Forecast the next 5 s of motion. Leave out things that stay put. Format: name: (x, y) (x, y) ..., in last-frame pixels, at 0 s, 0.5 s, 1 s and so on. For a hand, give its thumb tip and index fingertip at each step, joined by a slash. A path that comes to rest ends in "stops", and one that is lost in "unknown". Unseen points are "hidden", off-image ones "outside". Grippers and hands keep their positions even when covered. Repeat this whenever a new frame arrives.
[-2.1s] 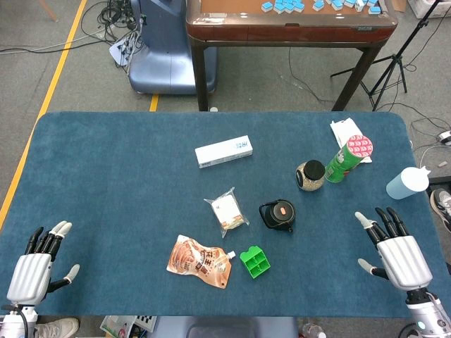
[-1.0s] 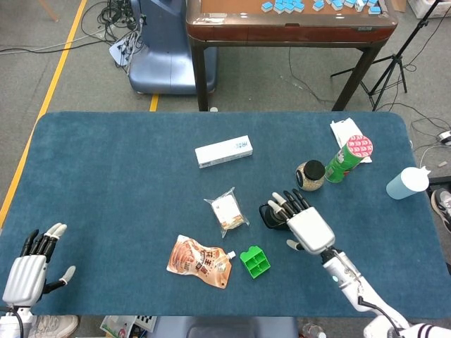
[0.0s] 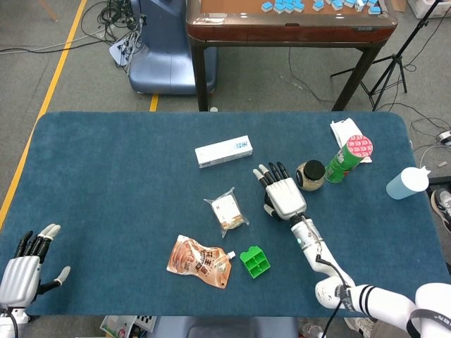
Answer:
black teapot: (279, 210) (279, 208) (283, 206) (286, 207) (288, 206) (289, 206) (289, 206) (287, 208) (282, 214) (278, 219) (278, 219)
right robot hand: (265, 206)/(254, 170) (261, 218)/(249, 179) (263, 220)/(249, 179) (271, 219)/(256, 178) (300, 228)/(285, 185) (309, 221)/(296, 179) (311, 221)/(297, 180) (311, 226)/(296, 185) (311, 240)/(291, 201) (310, 256)/(288, 216) (301, 251)/(284, 217)

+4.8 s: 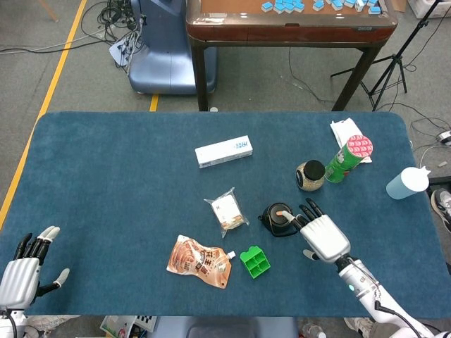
black teapot: (278, 219) (278, 219) (278, 219) (281, 221) (285, 223) (285, 223) (285, 224) (286, 225) (288, 226) stops
right robot hand: (304, 251)/(283, 213) (296, 249)/(285, 225) (290, 252)/(280, 228) (301, 254)/(290, 230) (301, 254)/(290, 232) (299, 257)/(292, 236) (302, 259)/(295, 236) (306, 262)/(296, 239) (308, 263)/(298, 240) (302, 257)/(296, 236) (300, 251)/(295, 230)

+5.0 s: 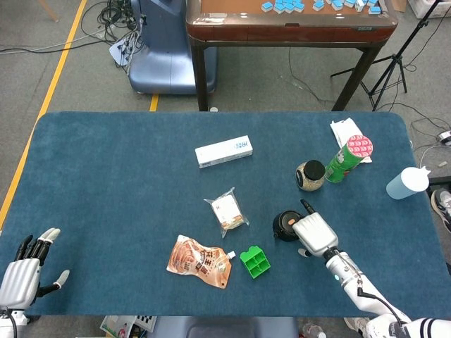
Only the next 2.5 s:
black teapot: (290, 226) (295, 232) (294, 234) (293, 235) stops
right robot hand: (300, 251)/(295, 230) (299, 244)/(298, 227) (286, 243)/(297, 226) (278, 245)/(294, 229) (277, 235)/(291, 230) (277, 234)/(289, 230)

